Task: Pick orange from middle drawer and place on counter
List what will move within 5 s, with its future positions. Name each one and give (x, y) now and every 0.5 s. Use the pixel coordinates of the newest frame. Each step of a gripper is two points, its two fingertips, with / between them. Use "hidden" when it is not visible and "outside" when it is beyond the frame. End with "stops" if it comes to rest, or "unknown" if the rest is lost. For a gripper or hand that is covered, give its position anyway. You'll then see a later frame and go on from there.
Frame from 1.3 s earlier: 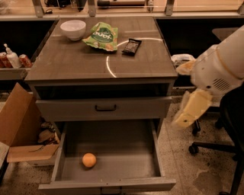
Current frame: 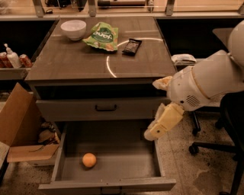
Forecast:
robot gripper: (147, 137)/(153, 84) (128, 149)/(138, 99) (115, 157)/(128, 109) (106, 164)/(121, 117) (98, 172)/(113, 128) (93, 175)/(108, 133) (92, 174)/(108, 132) (91, 174)/(106, 131) (90, 173)/(104, 132) (90, 174)/(102, 133) (91, 173)/(100, 133)

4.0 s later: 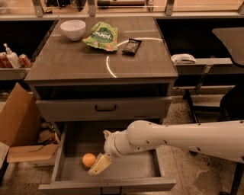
robot gripper: (90, 173)/(104, 132) (90, 174)/(102, 133) (91, 173)/(100, 133) (91, 172)/(98, 133) (91, 171)/(96, 132) (90, 171)/(96, 135) (88, 171)/(96, 136) (87, 172)/(95, 137) (85, 173)/(94, 139) (86, 170)/(92, 142) (86, 167)/(91, 146)

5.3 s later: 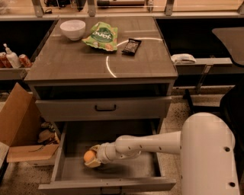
orange: (91, 157) (94, 155) (97, 153) (99, 152) (98, 150) (97, 148) (94, 145) (94, 137) (95, 129) (98, 114) (101, 99)
robot gripper: (86, 165)/(90, 149) (89, 164)/(92, 147) (93, 163)/(94, 144) (95, 161)/(95, 142) (94, 160)/(93, 140) (93, 159)/(92, 137) (90, 157)/(87, 134) (91, 149)/(88, 126) (91, 142)/(88, 118) (94, 127)/(92, 102) (97, 112)/(95, 87)

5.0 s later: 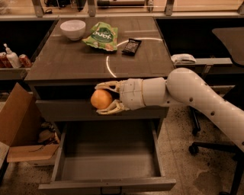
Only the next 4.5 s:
orange: (101, 99) (101, 83) (101, 59) (100, 48) (99, 46) (99, 47) (100, 49) stops
robot gripper: (97, 112)/(95, 87) (96, 95)/(95, 71) (96, 70)/(96, 46) (94, 59)/(96, 37) (94, 56)/(96, 36) (94, 57)/(97, 37) (95, 58)/(98, 40) stops

